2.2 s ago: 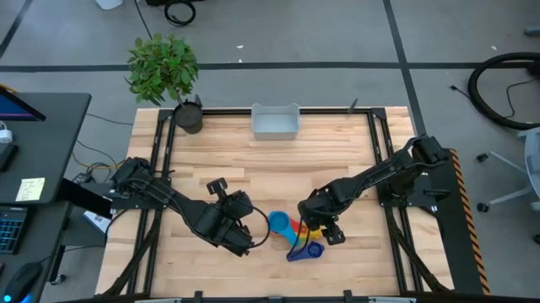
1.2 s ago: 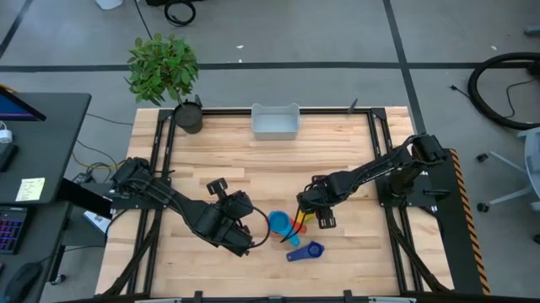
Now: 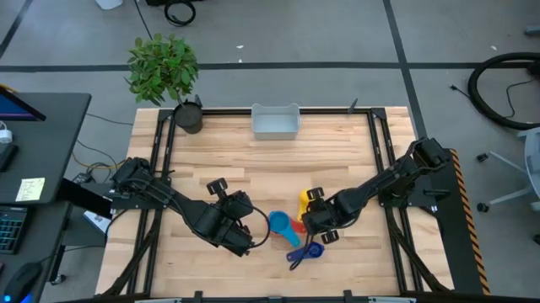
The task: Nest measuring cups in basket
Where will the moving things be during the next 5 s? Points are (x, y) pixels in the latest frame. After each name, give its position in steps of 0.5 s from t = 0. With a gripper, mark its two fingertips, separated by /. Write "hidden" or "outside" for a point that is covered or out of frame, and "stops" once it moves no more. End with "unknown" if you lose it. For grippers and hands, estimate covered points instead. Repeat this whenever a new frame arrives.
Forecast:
yellow measuring cup: (305, 203) (305, 203) (305, 203) (305, 199) (305, 193) (305, 187) (301, 187) (291, 189) (288, 187) (292, 185) (297, 184)
green measuring cup: hidden hidden hidden hidden hidden (312, 205) (307, 202) (302, 203) hidden hidden (286, 183)
robot's right gripper: (314, 221)/(311, 210) (310, 223)/(308, 214) (314, 227)/(311, 219) (311, 223)/(308, 215) (308, 216)/(306, 210) (304, 204)/(304, 203) (300, 205)/(300, 204) (290, 204)/(290, 203) (280, 196)/(280, 195) (279, 180)/(279, 179) (280, 178)/(280, 177)

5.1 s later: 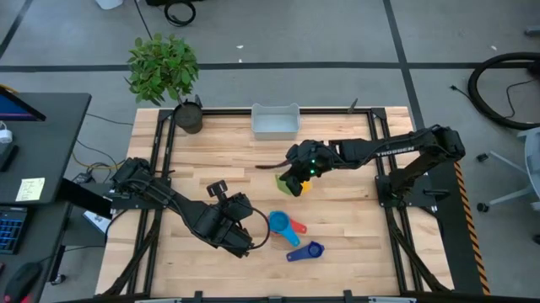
yellow measuring cup: (298, 183) (304, 176) (307, 173) (307, 173) (307, 173) (307, 173) (307, 173) (307, 173) (306, 175) (305, 178) (293, 194)
green measuring cup: (286, 183) (308, 195) (341, 202) (358, 207) (356, 207) (349, 200) (348, 198) stops
robot's right gripper: (280, 178)/(280, 177) (287, 182)/(287, 182) (342, 196)/(342, 196) (347, 209)/(347, 209) (347, 212)/(347, 211) (340, 212)/(340, 208) (319, 189)/(317, 183) (320, 184)/(317, 178) (318, 182)/(317, 180) (316, 186)/(316, 185) (302, 214)/(301, 214)

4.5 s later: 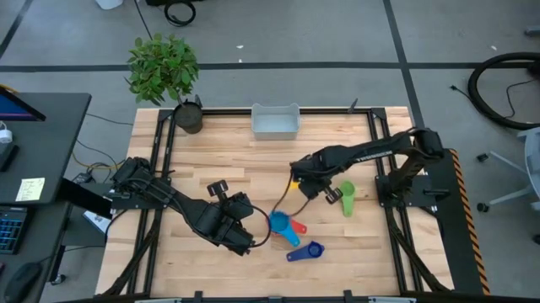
yellow measuring cup: (305, 178) (293, 194) (281, 210) (275, 212) (278, 203) (280, 209) (280, 211) stops
robot's left gripper: (237, 203)/(238, 203) (230, 206)/(230, 207) (230, 212)/(230, 212) (227, 207)/(227, 208) (220, 187)/(220, 187) (207, 170)/(207, 171) (198, 160)/(199, 161) stops
robot's right gripper: (316, 186)/(316, 185) (302, 214)/(301, 214) (289, 227)/(288, 227) (279, 229)/(279, 228) (272, 222)/(272, 222) (266, 217)/(267, 217) (270, 220)/(271, 220) (275, 223)/(276, 223) (273, 223)/(276, 222) (270, 230)/(276, 226) (265, 234)/(268, 231)

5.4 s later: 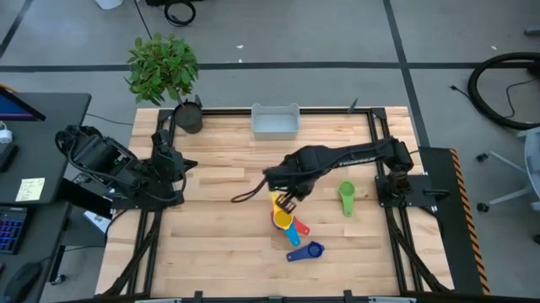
green measuring cup: (347, 196) (347, 196) (347, 196) (347, 196) (347, 196) (350, 195) (331, 202) (311, 209) (301, 218) (292, 221) (287, 223)
robot's right gripper: (296, 196)/(296, 196) (309, 189)/(310, 188) (334, 193)/(335, 192) (339, 195)/(341, 194) (339, 195)/(345, 191) (342, 195)/(347, 192) (330, 195)/(331, 194) (304, 203)/(305, 202) (290, 221)/(291, 220) (284, 222)/(284, 221) (280, 225)/(280, 224)

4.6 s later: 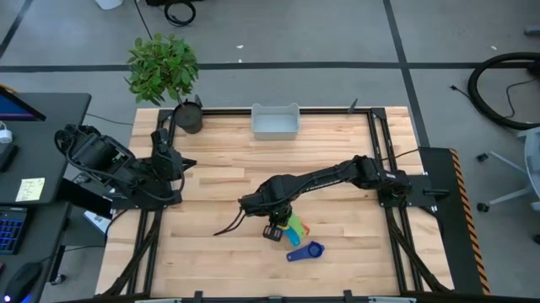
robot's right gripper: (283, 223)/(283, 223) (280, 225)/(280, 224) (279, 229)/(281, 225) (281, 233)/(285, 222) (277, 232)/(280, 223) (298, 254)/(300, 243) (311, 263)/(313, 253) (315, 265)/(317, 256) (317, 261)/(318, 253) (318, 261)/(319, 260) (319, 262)/(320, 261)

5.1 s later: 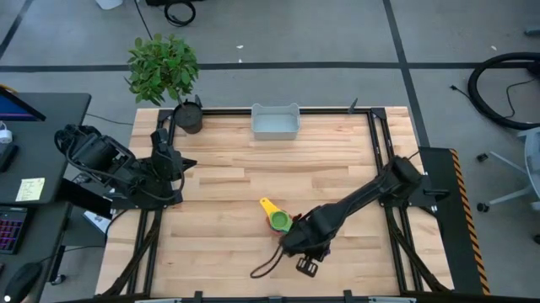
yellow measuring cup: (275, 215) (275, 215) (275, 215) (275, 215) (275, 215) (275, 215) (273, 219) (268, 219) (265, 217) (265, 214) (264, 212)
green measuring cup: (285, 224) (285, 224) (285, 224) (285, 224) (285, 224) (286, 224) (284, 229) (278, 228) (275, 226) (275, 223) (274, 221)
light blue measuring cup: (284, 226) (284, 226) (284, 226) (284, 226) (284, 226) (284, 226) (283, 229) (278, 229) (275, 227) (274, 225) (273, 223)
red measuring cup: (285, 221) (285, 221) (285, 221) (285, 221) (285, 221) (285, 221) (284, 224) (279, 224) (276, 222) (275, 220) (274, 218)
robot's left gripper: (197, 163)/(197, 163) (197, 163)/(197, 163) (197, 163)/(197, 163) (197, 163)/(197, 163) (197, 163)/(197, 163) (198, 158)/(198, 159) (199, 151)/(200, 151) stops
robot's right gripper: (318, 259)/(319, 258) (289, 233)/(290, 233) (280, 221)/(281, 220) (280, 223)/(281, 223) (284, 228)/(284, 227) (282, 220)/(281, 220) (288, 225)/(287, 225) (281, 224)/(280, 224) (277, 228)/(276, 227) (274, 223)/(272, 222) (274, 222)/(271, 222)

